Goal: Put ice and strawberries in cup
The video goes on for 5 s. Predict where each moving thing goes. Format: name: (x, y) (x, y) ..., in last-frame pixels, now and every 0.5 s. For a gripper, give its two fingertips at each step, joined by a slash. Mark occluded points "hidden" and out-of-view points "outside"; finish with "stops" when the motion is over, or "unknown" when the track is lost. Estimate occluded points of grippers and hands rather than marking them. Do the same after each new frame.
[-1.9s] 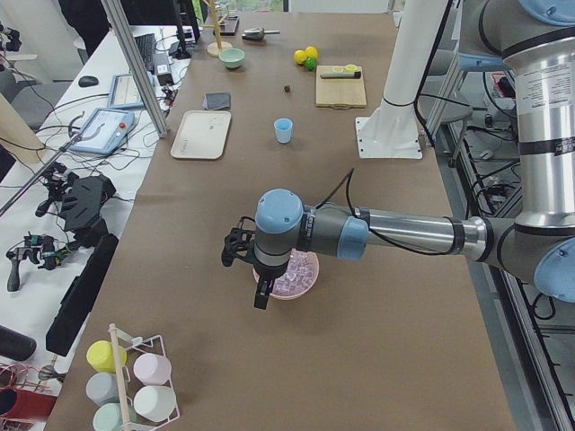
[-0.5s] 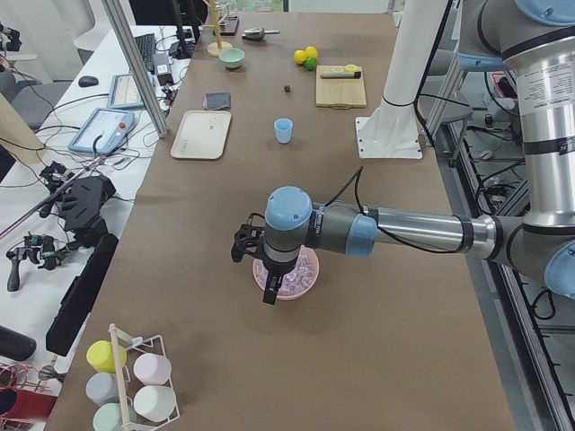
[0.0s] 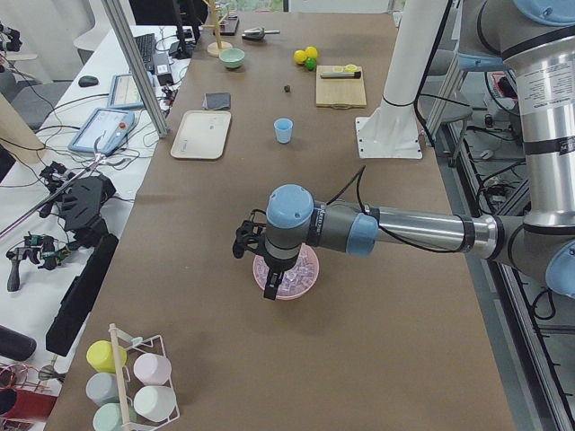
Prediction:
robot's left gripper: (271, 295)/(281, 265) (272, 295)/(280, 265) (271, 286)/(276, 257) (275, 282)/(279, 255) (278, 282)/(282, 258) (283, 282)/(288, 261) (286, 281)/(291, 260) stops

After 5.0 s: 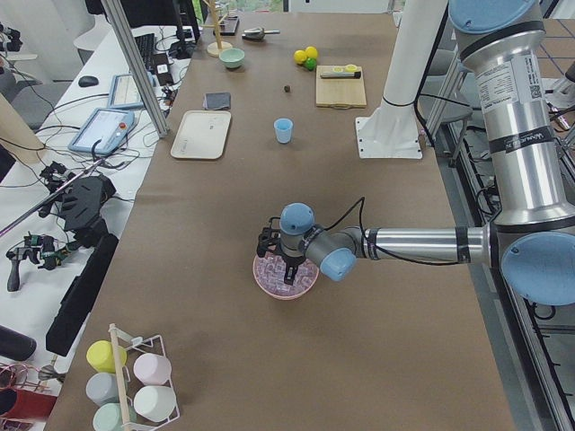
robot's left gripper: (290, 281)/(295, 262) (291, 283)/(295, 265) (291, 283)/(295, 267) (290, 280)/(293, 268) (289, 273)/(292, 260) (288, 254)/(289, 250) (281, 248)/(281, 248) (274, 262)/(278, 249) (277, 257)/(282, 243) (279, 257)/(286, 244) (281, 260)/(289, 246)

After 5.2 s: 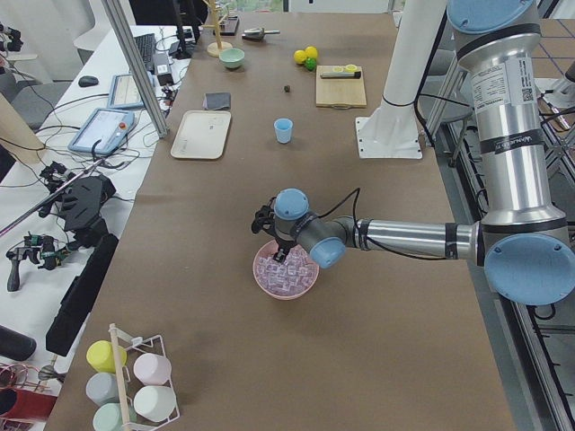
clear ice cube: (278, 265) (278, 265) (278, 265) (278, 265) (278, 265) (278, 262) (278, 259) (276, 247) (270, 202) (268, 164) (279, 141)
robot's left gripper: (282, 260)/(290, 246) (286, 262)/(294, 247) (285, 262)/(294, 247) (284, 264)/(294, 251) (285, 264)/(294, 252) (287, 263)/(293, 255) (290, 255)/(294, 250) (288, 245)/(292, 239) (271, 203)/(274, 197) (274, 157)/(275, 152) (287, 130)/(288, 126)

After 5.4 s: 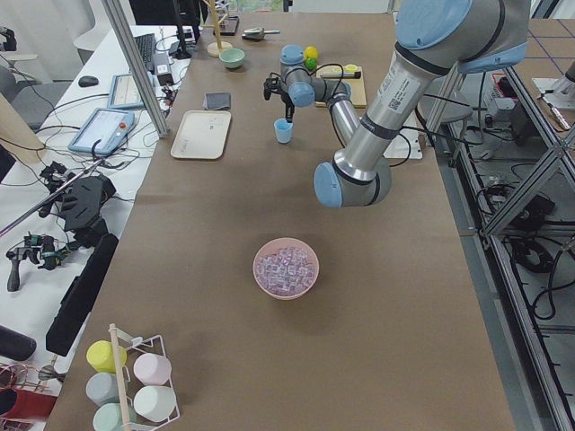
robot's left gripper: (289, 124)/(290, 119) (289, 126)/(291, 118) (276, 137)/(279, 122) (270, 169)/(275, 153) (275, 224)/(282, 205) (284, 258)/(288, 238) (287, 272)/(289, 254) (285, 277)/(286, 262) stops

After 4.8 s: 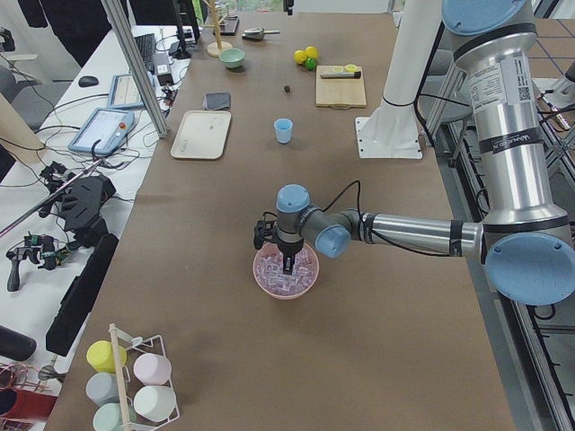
clear ice cube: (288, 275) (288, 275) (282, 258) (275, 241) (268, 215) (262, 161) (271, 144) (280, 127) hidden hidden hidden
robot's left gripper: (288, 274)/(289, 262) (288, 274)/(290, 262) (289, 271)/(290, 265) (284, 259)/(286, 253) (260, 214)/(262, 209) (261, 158)/(262, 153) (279, 130)/(279, 126) (282, 121)/(282, 117) (283, 124)/(283, 112) (274, 141)/(276, 125) (260, 171)/(265, 154)

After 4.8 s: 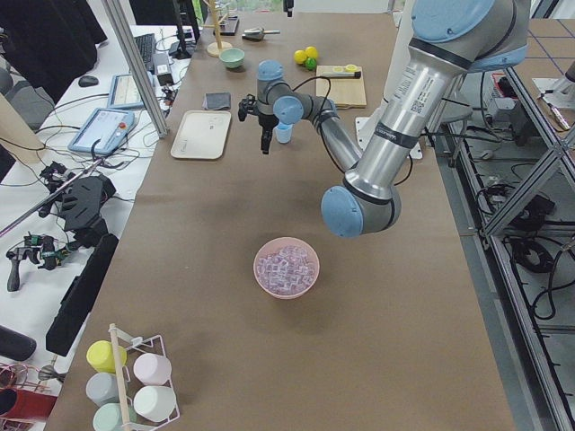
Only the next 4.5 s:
robot's left gripper: (266, 154)/(270, 138) (258, 193)/(265, 175) (277, 244)/(283, 221) (289, 271)/(294, 248) (290, 276)/(294, 256) (291, 277)/(294, 258) (293, 277)/(295, 258) stops

